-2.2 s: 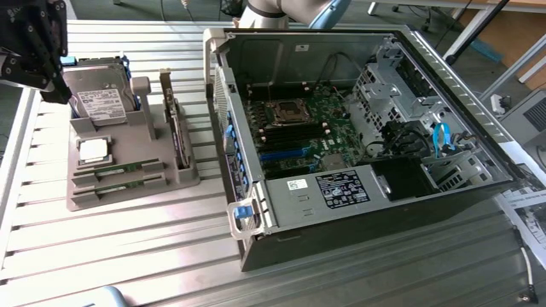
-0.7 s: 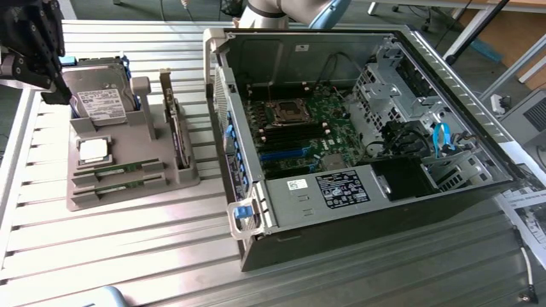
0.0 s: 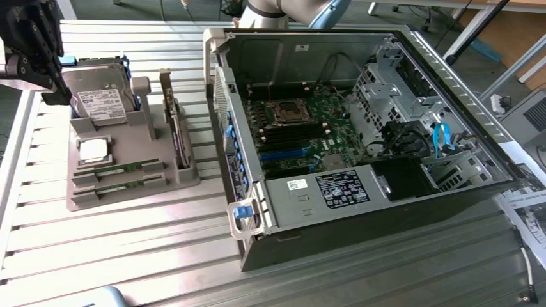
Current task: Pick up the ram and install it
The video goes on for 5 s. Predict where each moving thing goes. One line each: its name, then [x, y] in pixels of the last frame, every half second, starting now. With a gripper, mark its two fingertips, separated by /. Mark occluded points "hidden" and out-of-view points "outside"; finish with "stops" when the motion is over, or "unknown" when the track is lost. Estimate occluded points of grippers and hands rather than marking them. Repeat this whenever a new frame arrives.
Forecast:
gripper: [51, 109]/[50, 110] [50, 110]/[50, 110] [51, 109]/[50, 111] [54, 106]/[46, 115] [54, 106]/[46, 115] [55, 107]/[47, 116] [55, 108]/[48, 117] [56, 109]/[48, 118] stops

